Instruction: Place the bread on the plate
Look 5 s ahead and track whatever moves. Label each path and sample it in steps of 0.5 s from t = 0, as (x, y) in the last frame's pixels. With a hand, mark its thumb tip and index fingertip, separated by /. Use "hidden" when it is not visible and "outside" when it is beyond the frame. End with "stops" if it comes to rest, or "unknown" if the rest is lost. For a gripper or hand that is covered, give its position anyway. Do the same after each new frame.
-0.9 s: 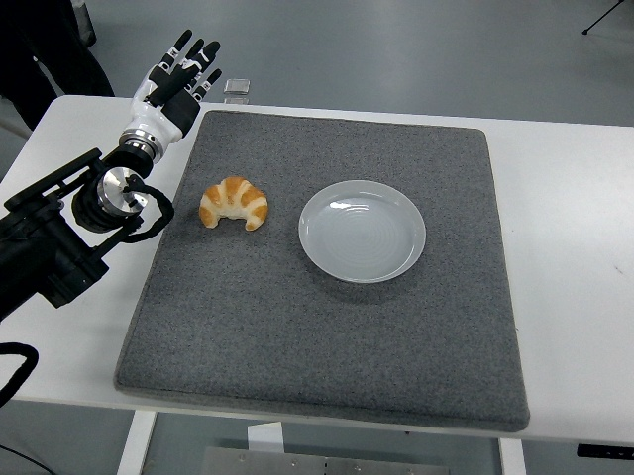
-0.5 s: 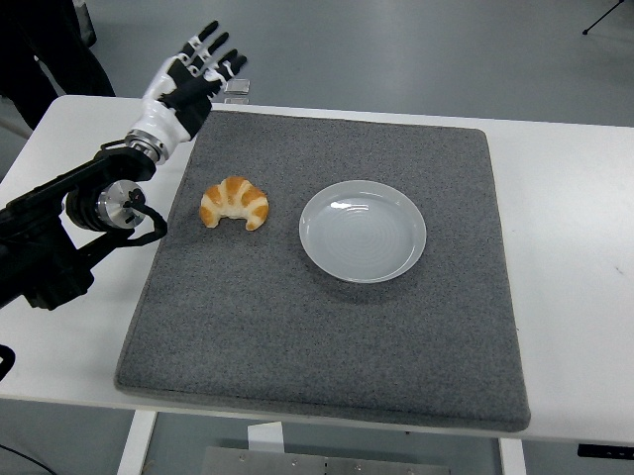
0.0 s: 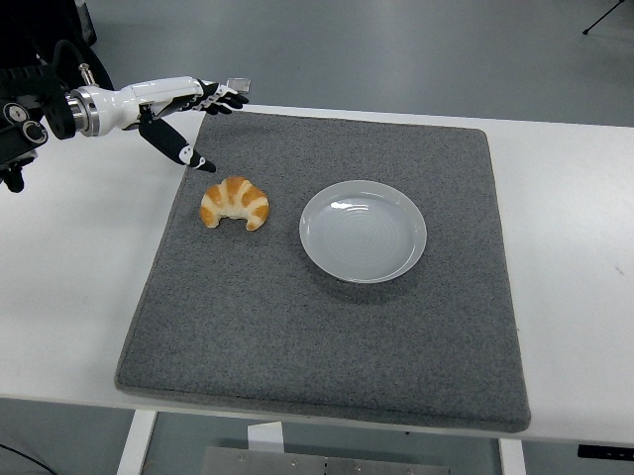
croissant: (234, 202) (234, 202) (234, 202) (231, 211) (241, 154) (258, 66) (368, 120) (374, 201) (363, 221) (357, 232) (361, 232)
black and white robot hand: (213, 169)/(241, 106) (227, 204)/(260, 148) (226, 224)/(267, 175) (232, 228)/(263, 201) (245, 171)/(276, 148) (263, 87)/(300, 64) (371, 141)/(411, 119) (376, 215)/(412, 198) (365, 234)/(399, 218) (358, 245)/(392, 230) (357, 245)/(401, 225)

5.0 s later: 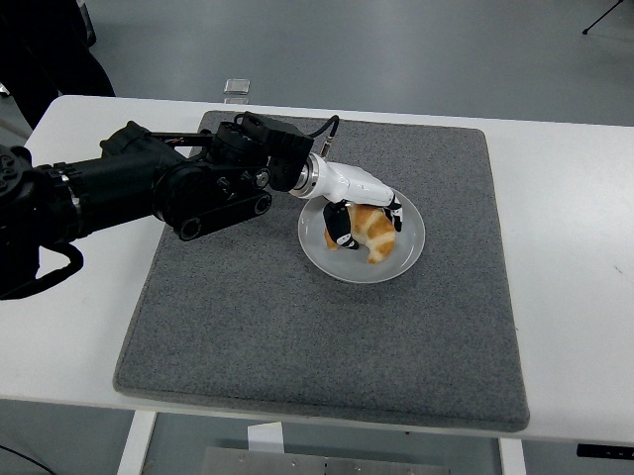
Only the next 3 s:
black and white robot hand: (357, 246)/(399, 229) (372, 208)/(441, 151) outside (247, 51)/(220, 17) (227, 57)/(198, 26) (217, 74)/(189, 45) (211, 84)/(184, 55)

